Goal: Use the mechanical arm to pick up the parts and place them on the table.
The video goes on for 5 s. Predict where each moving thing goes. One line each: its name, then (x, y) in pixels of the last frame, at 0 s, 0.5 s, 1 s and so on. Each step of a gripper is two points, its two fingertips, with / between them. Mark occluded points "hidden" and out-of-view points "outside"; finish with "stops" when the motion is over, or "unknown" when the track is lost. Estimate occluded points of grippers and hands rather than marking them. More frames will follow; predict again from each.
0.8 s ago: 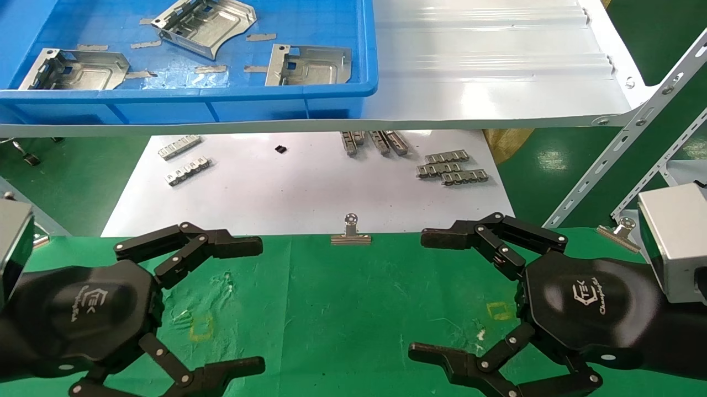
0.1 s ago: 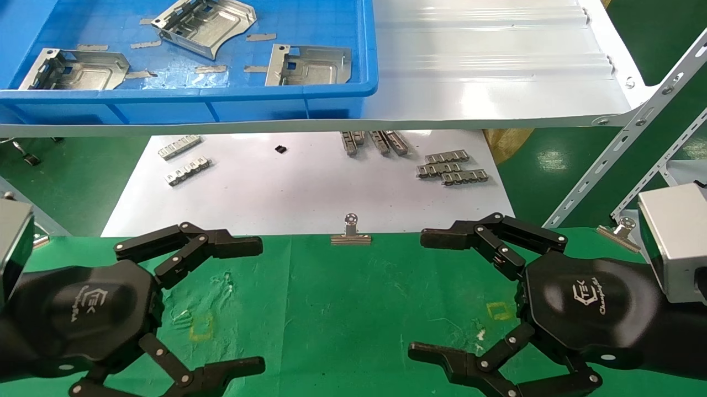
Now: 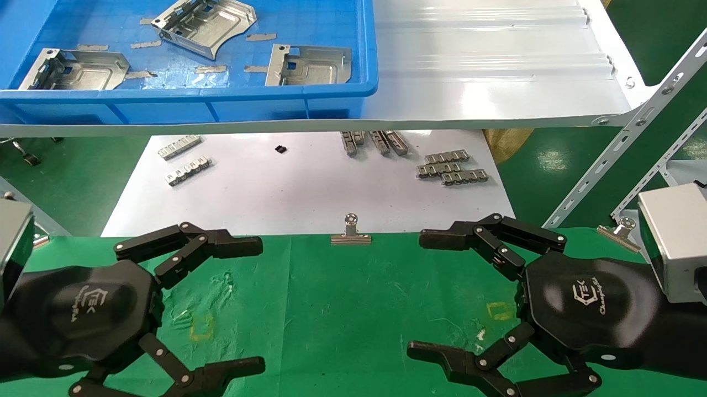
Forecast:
stamped metal bracket: (205, 24) (205, 24) (205, 24) (205, 24) (205, 24) (214, 28) (224, 31) (211, 9) (207, 0) (241, 85) (216, 275)
robot's left gripper: (260, 353)/(259, 255) (260, 353)/(259, 255) (263, 276)/(254, 192) (247, 4)/outside (210, 1)/outside (203, 18)/outside (207, 20)/(188, 8) outside outside (230, 22)/(226, 13) (218, 237)/(219, 228)
robot's right gripper: (452, 335)/(453, 249) (445, 324)/(447, 255) (437, 304)/(438, 270) (435, 290)/(435, 282) (435, 288)/(435, 284) (435, 292)/(435, 280) (437, 307)/(439, 267) (447, 327)/(448, 254) (452, 336)/(453, 249) stops

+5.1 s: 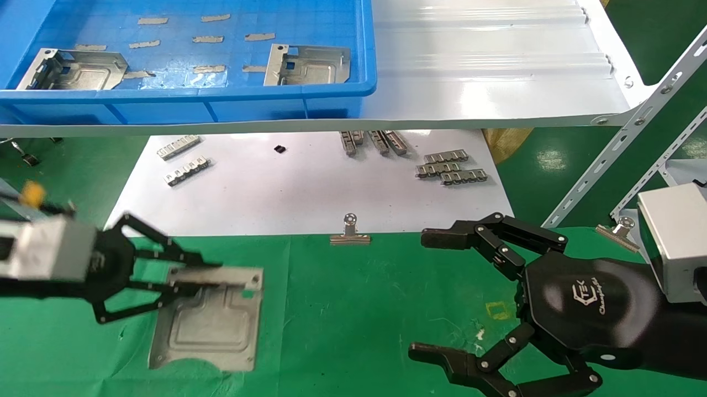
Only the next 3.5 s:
stamped metal bracket: (208, 318) (192, 353) (191, 311) (193, 303) stops
robot's left gripper: (211, 266)/(212, 257) (197, 310)/(198, 303) (198, 288)/(199, 281) (205, 286)/(205, 268) (209, 291)/(206, 253) (233, 290)/(226, 239) (250, 289)/(242, 231) (258, 305)/(251, 233)

